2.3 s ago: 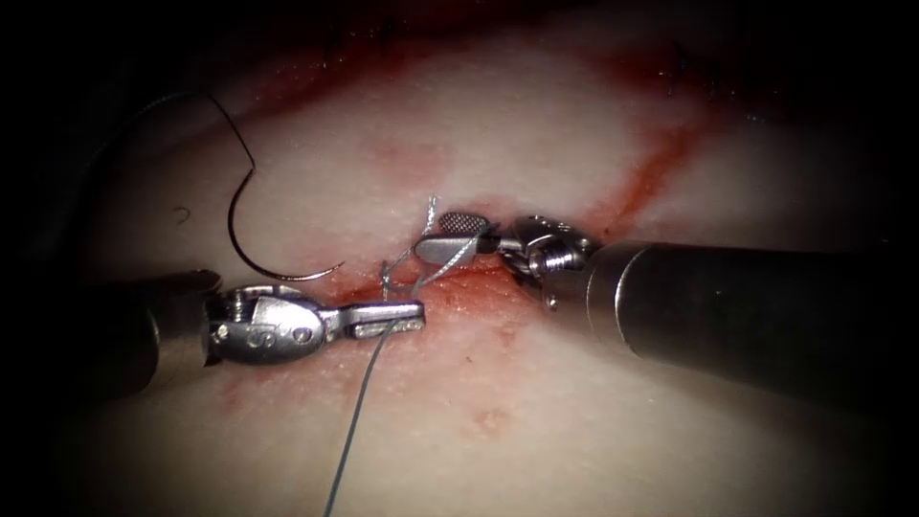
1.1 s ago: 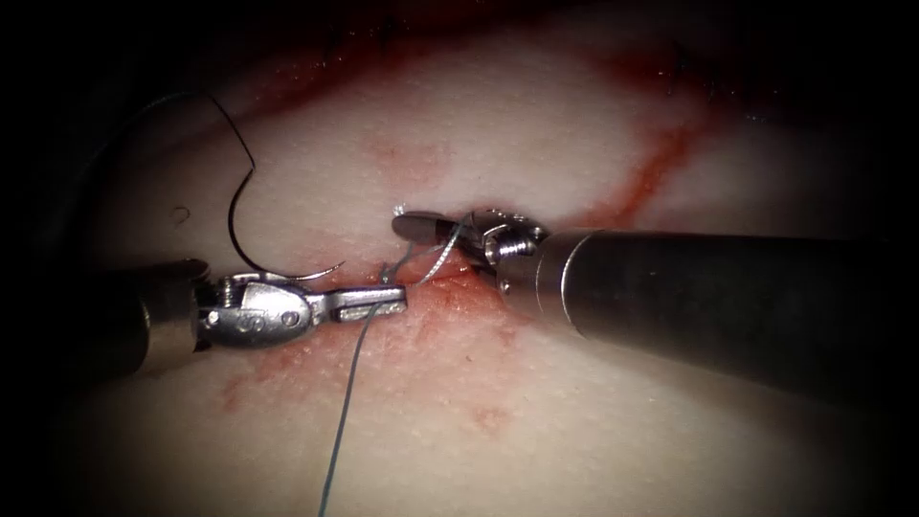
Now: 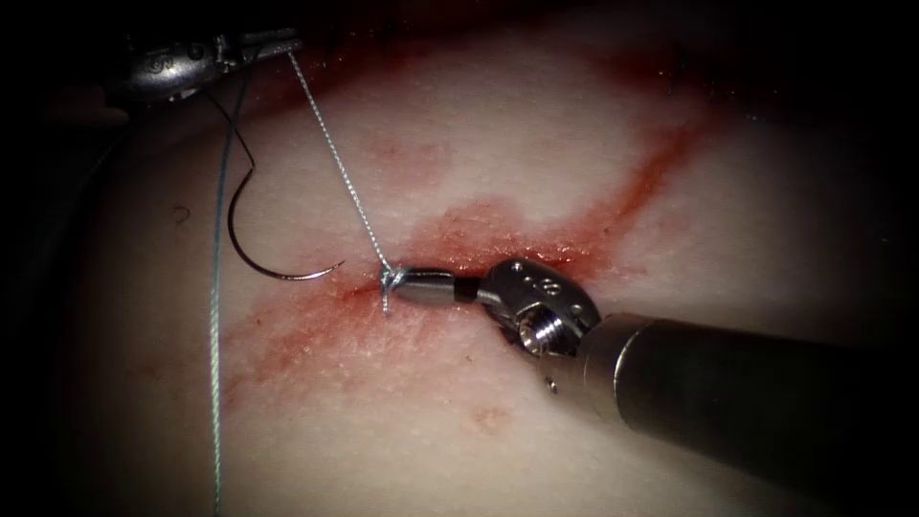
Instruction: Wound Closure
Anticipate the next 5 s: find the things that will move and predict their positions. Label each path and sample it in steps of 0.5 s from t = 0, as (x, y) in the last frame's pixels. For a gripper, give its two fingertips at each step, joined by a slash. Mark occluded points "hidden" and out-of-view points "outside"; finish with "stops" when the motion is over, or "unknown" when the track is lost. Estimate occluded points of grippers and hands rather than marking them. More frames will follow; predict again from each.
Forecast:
teal suture thread: (266, 187) (251, 187) (276, 187) (304, 194) (302, 194) (251, 187) (215, 187) (204, 187) (210, 187) stops
short teal suture piece: (393, 290) (395, 322) (395, 333) (396, 353) (399, 362) stops
right gripper: (395, 279)/(392, 290) (391, 317)/(389, 330) (385, 329)/(383, 340) (383, 352)/(382, 362) (381, 335)/(379, 402) (396, 283)/(388, 349) (365, 241)/(355, 304) (352, 231)/(340, 292) (330, 233)/(319, 294) (310, 233)/(299, 294) (307, 254)/(304, 264)

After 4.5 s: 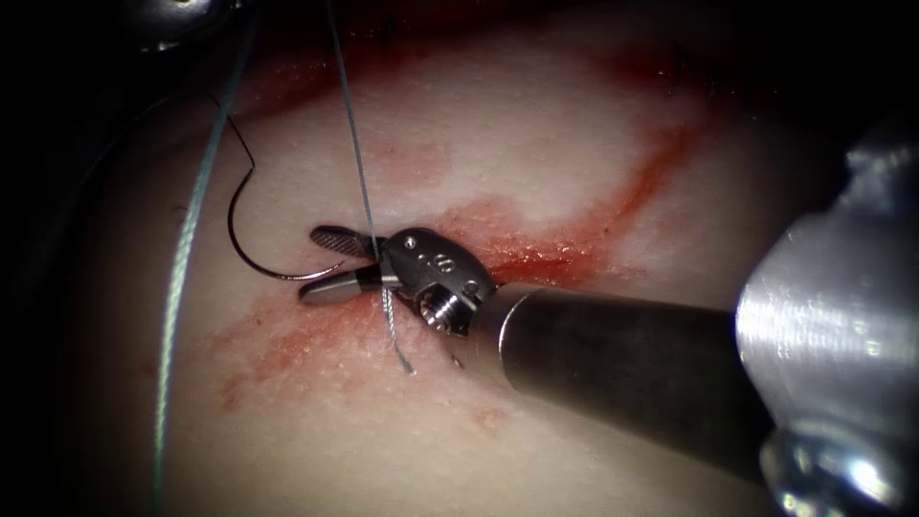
teal suture thread: (215, 187) (215, 187) (205, 194) (343, 255) (497, 330) (630, 395) (715, 399) (751, 396) stops
left gripper: outside outside outside outside (577, 211)/(583, 236) outside outside (437, 385)/(402, 515) (423, 339)/(409, 453) (414, 323)/(408, 400) (421, 338)/(412, 389)
right gripper: (310, 233)/(299, 294) (307, 254)/(304, 264) (324, 214)/(317, 281) (490, 156)/(485, 222) (625, 107)/(622, 173) (617, 109)/(614, 175) (598, 119)/(593, 185) (592, 142)/(588, 179) (582, 140)/(577, 193) (567, 136)/(562, 213) (561, 142)/(555, 219)

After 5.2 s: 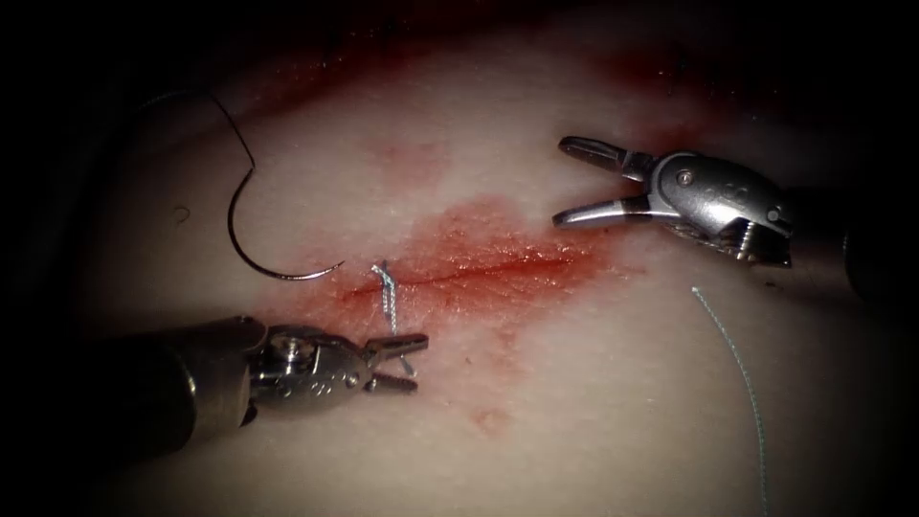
short teal suture piece: (404, 360) (402, 368) (392, 361) (387, 359) (389, 364) (389, 366) (379, 358) (368, 319) (373, 327) (376, 337) (377, 337)
left gripper: (427, 342)/(416, 388) (424, 353)/(414, 383) (415, 343)/(410, 363) (409, 342)/(406, 358) (410, 352)/(401, 377) (409, 360)/(398, 389) (402, 357)/(398, 371) (386, 312)/(383, 323) (388, 319)/(386, 330) (393, 330)/(392, 342) (395, 329)/(393, 342)
right gripper: (560, 144)/(554, 220) (560, 145)/(554, 221) (547, 176)/(545, 232) (538, 196)/(538, 240) (534, 198)/(534, 245) (529, 200)/(531, 249) (527, 203)/(530, 253) (464, 237)/(478, 314) (385, 281)/(402, 355) (346, 273)/(363, 343) (316, 272)/(341, 338)

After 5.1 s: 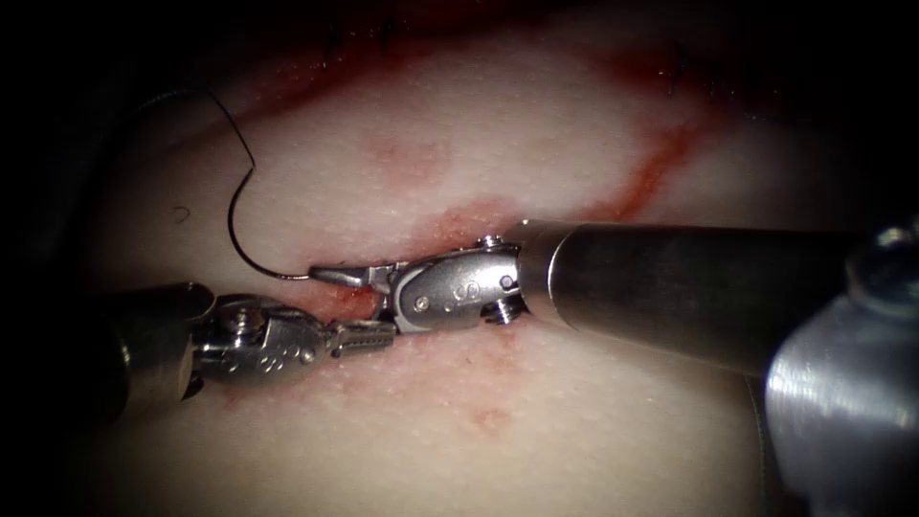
curved suture needle: (250, 258) (250, 258) (250, 258) (248, 263) (247, 267) (248, 264) (250, 261) (250, 261) (258, 247) (277, 224) (332, 162)
short teal suture piece: (378, 337) (378, 337) (349, 353) (268, 333) (187, 313) hidden hidden hidden hidden hidden (168, 293)
left gripper: (395, 329)/(393, 342) (395, 329)/(393, 342) (370, 359)/(369, 372) (281, 325)/(284, 353) (192, 290)/(198, 333) (223, 261)/(231, 334) (254, 233)/(264, 335) (288, 234)/(287, 318) (323, 276)/(319, 293) (347, 253)/(344, 271) (411, 194)/(411, 214)
right gripper: (310, 271)/(336, 337) (294, 280)/(323, 348) (302, 280)/(316, 353) (406, 248)/(411, 330) (510, 217)/(507, 307) (528, 215)/(528, 303) (546, 213)/(550, 299) (549, 214)/(553, 300) (544, 218)/(549, 303) (549, 214)/(559, 296) (561, 200)/(580, 276)

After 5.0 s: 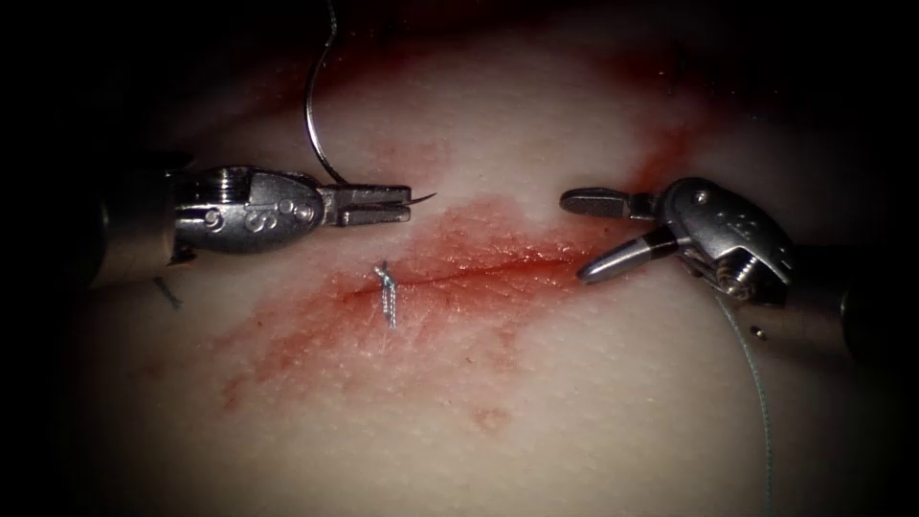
curved suture needle: (332, 162) (382, 185) (432, 208) (454, 221) (457, 229) (460, 236) (469, 230) (479, 224) (472, 217) (454, 211) (439, 211)
teal suture thread: (758, 396) (532, 268) (306, 140) (217, 89) (225, 90) (238, 95) (238, 96) (237, 97) (258, 86) (286, 83) (294, 98)
left gripper: (411, 194)/(411, 214) (454, 230)/(452, 252) (498, 267)/(493, 289) (516, 286)/(510, 309) (518, 294)/(512, 318) (510, 300)/(504, 325) (477, 277)/(473, 299) (444, 255)/(443, 272) (449, 274)/(449, 287) (464, 308)/(464, 317) (458, 320)/(458, 329)
right gripper: (561, 200)/(580, 276) (519, 173)/(535, 234) (476, 147)/(490, 192) (442, 134)/(453, 175) (416, 142)/(430, 182) (418, 155)/(436, 192) (435, 154)/(445, 183) (451, 153)/(454, 174) (449, 152)/(448, 173) (432, 153)/(430, 176) (418, 157)/(417, 178)

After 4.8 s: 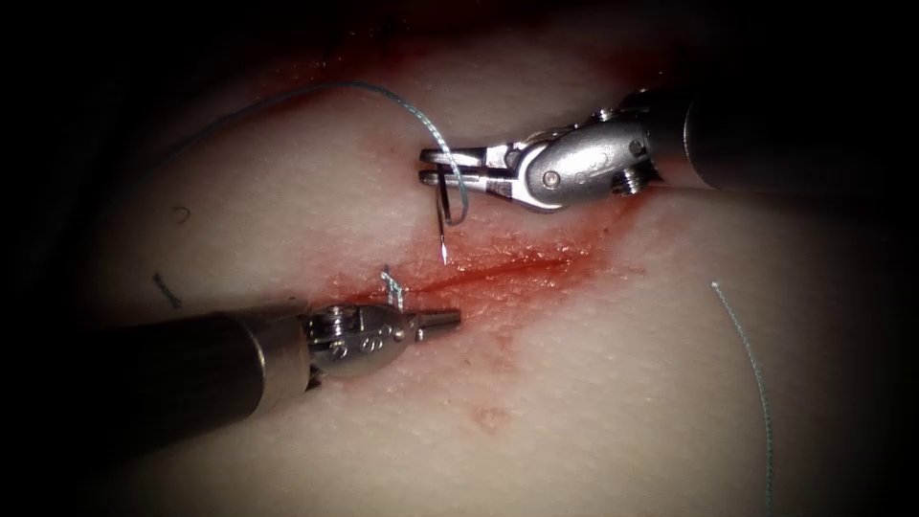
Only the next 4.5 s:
curved suture needle: (442, 210) (435, 214) (435, 223) (435, 234) (435, 245) (434, 268) (434, 271) (432, 254) (419, 251) (421, 255)
teal suture thread: (294, 95) (294, 103) (294, 126) (298, 136) (301, 146) (296, 167) (294, 168) (292, 120) (263, 89) (247, 94)
left gripper: (459, 314)/(459, 323) (457, 329)/(455, 339) (454, 332)/(452, 342) (451, 332)/(450, 342) (449, 332)/(447, 342) (447, 332)/(445, 342) (447, 332)/(445, 342) (453, 334)/(451, 344) (444, 332)/(442, 342) (421, 332)/(420, 343)
right gripper: (421, 155)/(419, 177) (415, 159)/(414, 181) (414, 167)/(412, 187) (416, 185)/(415, 206) (419, 203)/(417, 225) (417, 223)/(414, 244) (416, 228)/(414, 250) (412, 205)/(411, 226) (396, 191)/(394, 212) (399, 197)/(398, 215)

